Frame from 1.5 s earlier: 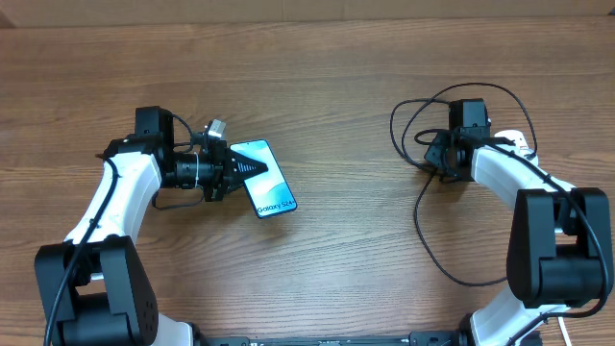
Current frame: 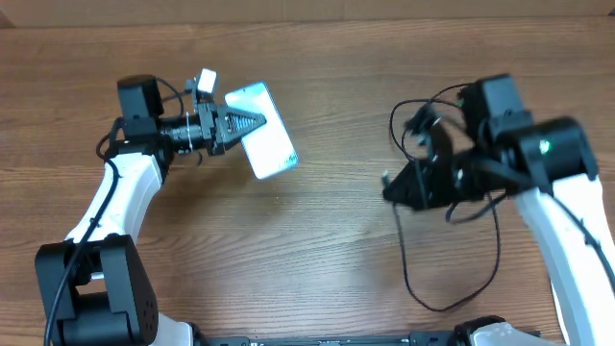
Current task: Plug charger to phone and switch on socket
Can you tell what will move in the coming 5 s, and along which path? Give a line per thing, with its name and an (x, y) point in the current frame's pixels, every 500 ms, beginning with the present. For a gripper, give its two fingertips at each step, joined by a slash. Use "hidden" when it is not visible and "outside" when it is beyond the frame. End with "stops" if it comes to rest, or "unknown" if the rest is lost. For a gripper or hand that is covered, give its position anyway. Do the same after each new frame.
Galaxy smartphone: (261, 130) (260, 126) (265, 126) (269, 127) (272, 127) (273, 127) (280, 130) stops
black charger cable: (450, 183) (431, 187) (428, 187) (425, 187) stops
robot's left gripper: (262, 119)/(262, 119) (262, 117)/(262, 117) (263, 114)/(263, 114) (274, 119)/(274, 119) (274, 119)/(274, 119) (276, 119)/(276, 119) (281, 121)/(281, 121) stops
robot's right gripper: (385, 201)/(385, 201) (313, 224)/(313, 224) (287, 212)/(287, 212) (288, 199)/(288, 199) (295, 200)/(295, 200) stops

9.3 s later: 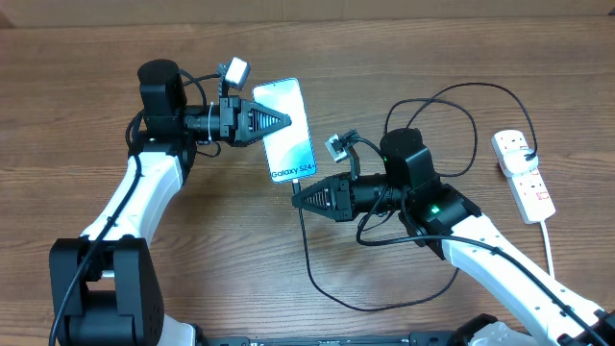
Galaxy smartphone: (284, 130) (286, 131) (286, 131) (285, 147) (285, 150) (290, 161) (292, 164) (289, 164) stops
robot's left gripper: (288, 123)/(288, 123) (289, 123)/(289, 123) (289, 123)/(289, 123) (288, 138)/(288, 138) (287, 142)/(287, 142) (291, 151)/(291, 151) (295, 156)/(295, 156) (293, 156)/(293, 155) stops
robot's right gripper: (296, 199)/(296, 199) (294, 194)/(298, 191) (297, 209)/(308, 200) (345, 186)/(366, 181) (329, 209)/(364, 206) (311, 231)/(353, 226) (309, 224)/(351, 225) (315, 202)/(349, 202) (294, 227)/(324, 222) (290, 234)/(314, 229) (290, 229)/(305, 226)

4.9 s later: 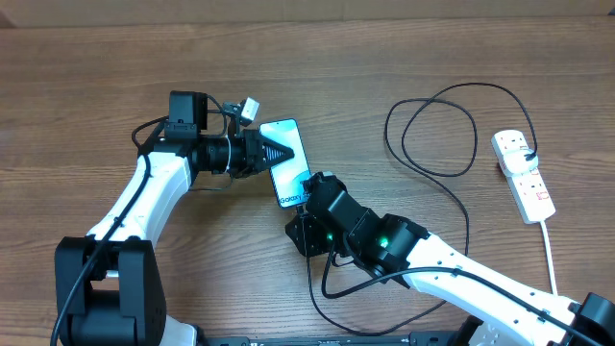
Galaxy smartphone: (286, 163) (286, 163) (285, 163) (284, 163) (285, 160) (286, 158) (290, 165) (298, 188) (299, 199) (297, 203) (296, 204)
robot's left gripper: (290, 154)/(290, 154) (291, 155)/(291, 155) (292, 154)/(292, 154) (290, 157)/(290, 157) (294, 155)/(294, 155) (298, 158)/(298, 158) (296, 171)/(296, 171) (309, 189)/(309, 189) (301, 212)/(301, 212) (295, 213)/(303, 210) (289, 212)/(312, 202)
robot's right gripper: (290, 230)/(305, 226) (294, 227)/(301, 225) (296, 222)/(297, 222) (291, 224)/(292, 224) (291, 219)/(291, 219) (290, 213)/(290, 213) (278, 206)/(313, 194) (303, 200)/(349, 184) (319, 206)/(368, 192) stops

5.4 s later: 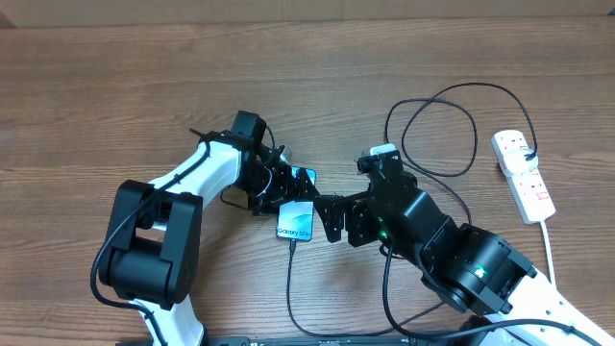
robot's left gripper: (285, 211)/(315, 199) (282, 210)/(316, 197) (256, 207)/(296, 198) (205, 175)/(251, 162) (124, 206)/(185, 187) (112, 215)/(174, 193) (114, 213)/(175, 191) (112, 215)/(173, 192) (65, 253)/(125, 216) (53, 280)/(115, 242) (70, 308)/(131, 270)
robot's right gripper: (320, 201)/(369, 187) (320, 201)/(369, 187) (311, 188)/(360, 174) (347, 218)/(399, 219) (493, 178)/(508, 198) (553, 202)/(553, 203) (547, 186)/(547, 186) (551, 176)/(551, 176) (541, 183)/(542, 183) (540, 175)/(540, 176) (532, 174)/(532, 174)

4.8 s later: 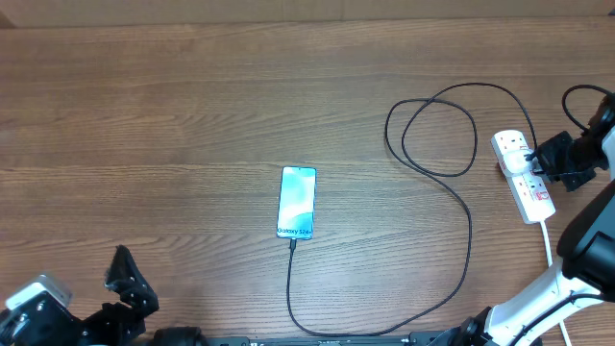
robot's left gripper: (61, 291)/(122, 253) (70, 308)/(131, 271) outside/(113, 314) outside/(113, 331) outside/(116, 333) outside/(124, 339) stops
robot's right gripper: (536, 172)/(536, 172) (531, 177)/(531, 177) (596, 79)/(596, 79) outside outside outside outside outside outside outside outside

